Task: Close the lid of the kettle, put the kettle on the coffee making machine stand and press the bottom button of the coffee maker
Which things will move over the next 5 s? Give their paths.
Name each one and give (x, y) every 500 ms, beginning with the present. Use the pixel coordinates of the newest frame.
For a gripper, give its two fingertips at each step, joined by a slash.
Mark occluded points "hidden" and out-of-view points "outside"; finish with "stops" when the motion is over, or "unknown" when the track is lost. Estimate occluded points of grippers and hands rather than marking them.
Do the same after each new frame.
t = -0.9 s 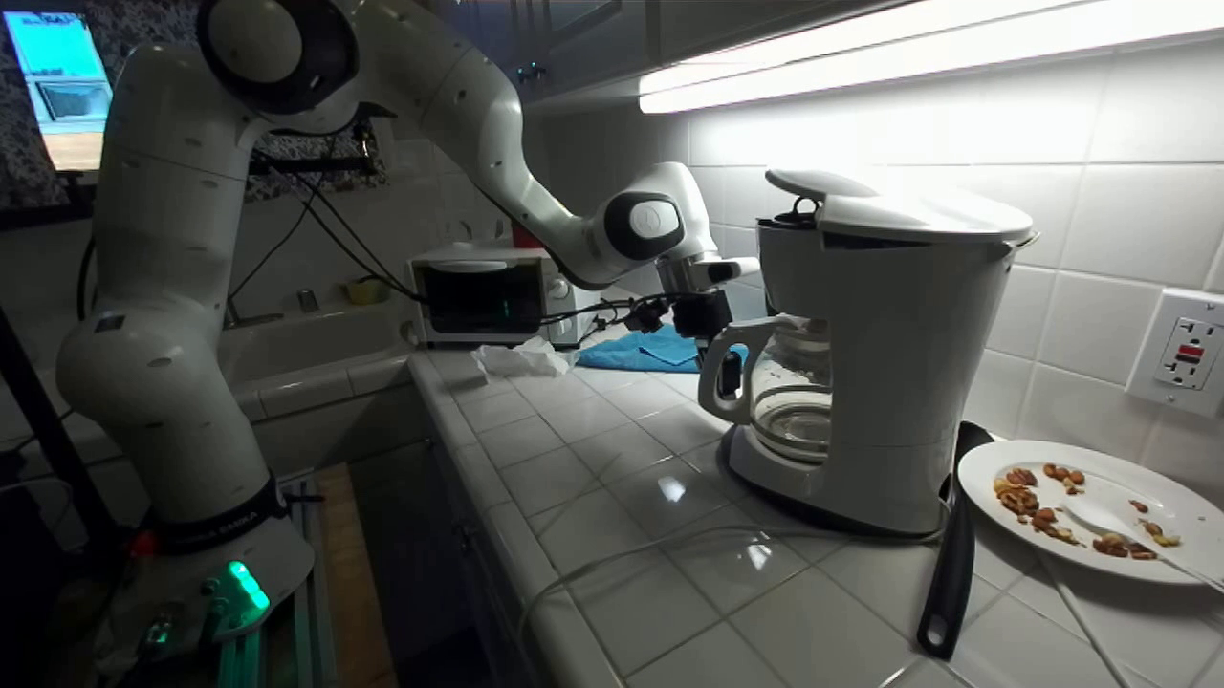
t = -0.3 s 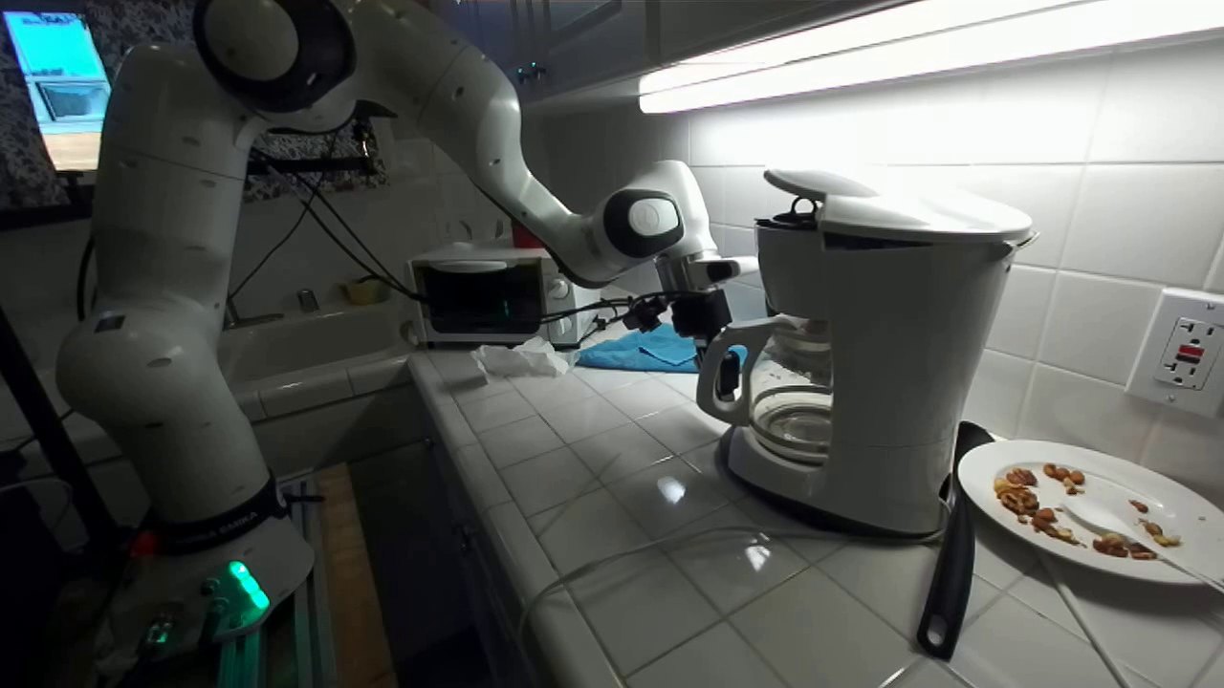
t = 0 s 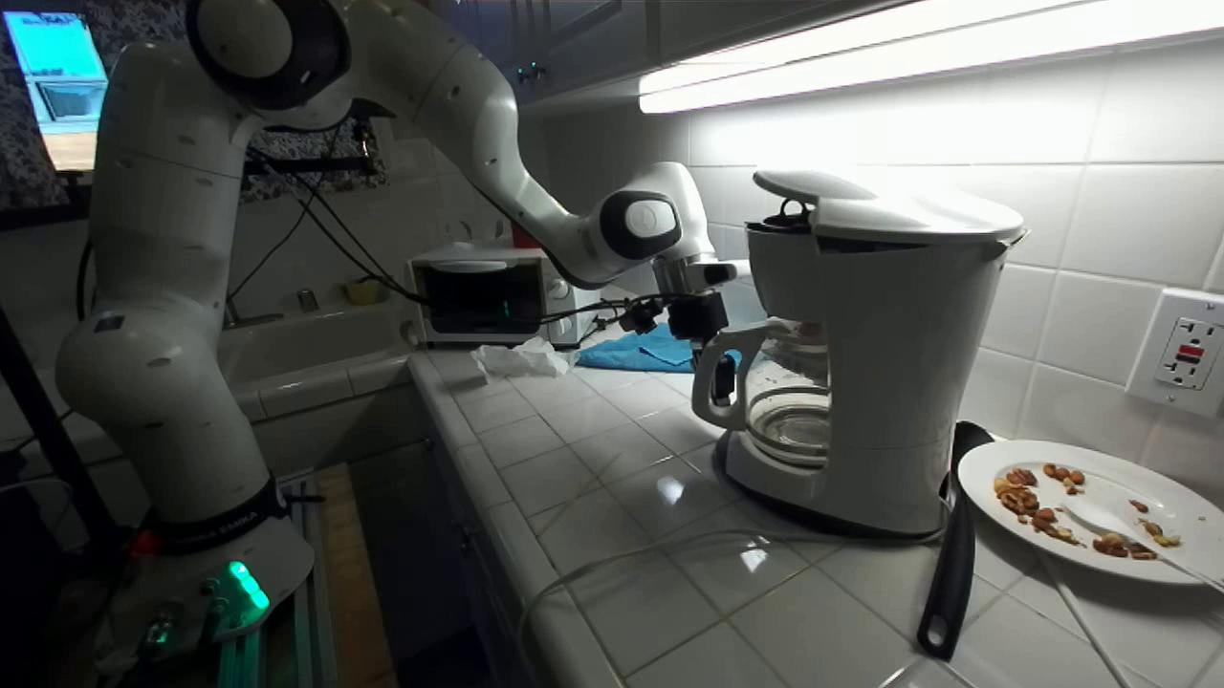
black spatula: (954, 541) (963, 545) (977, 554) (983, 558) (988, 561) stops

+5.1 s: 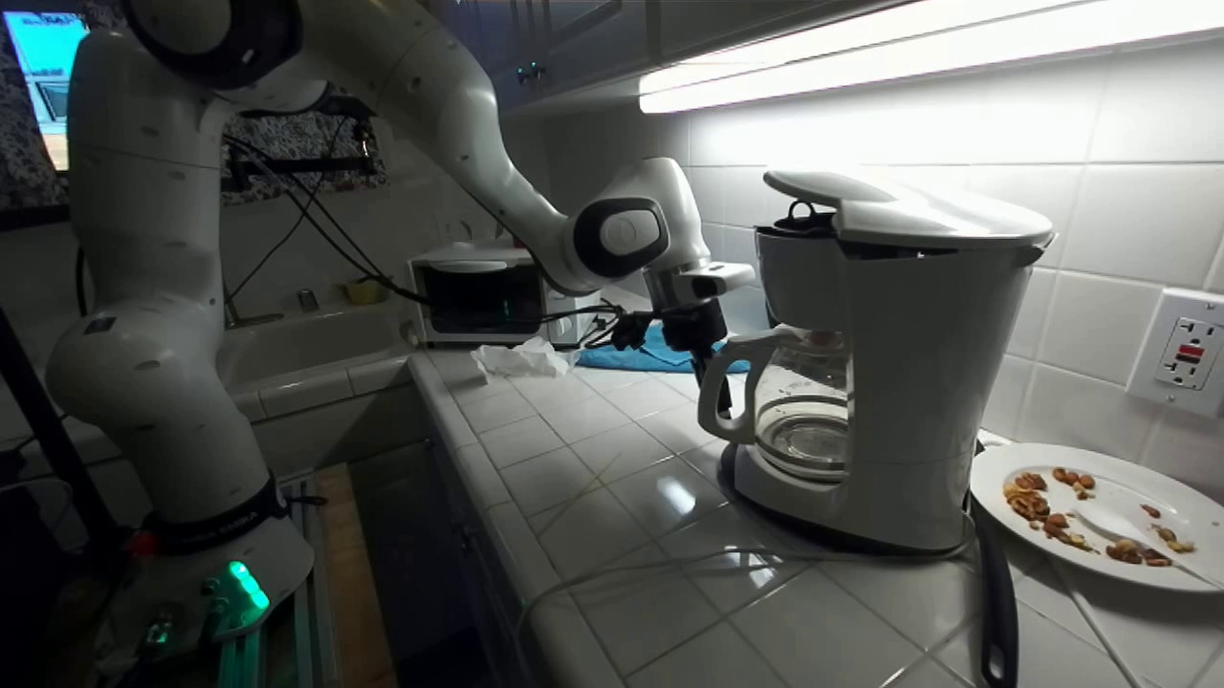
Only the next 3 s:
gripper: (728, 434)/(728, 434) (728, 440)/(728, 439) (724, 407)/(724, 406) (688, 355)/(684, 353) (654, 333)/(638, 322) (628, 319)/(609, 303) (618, 318)/(605, 300)

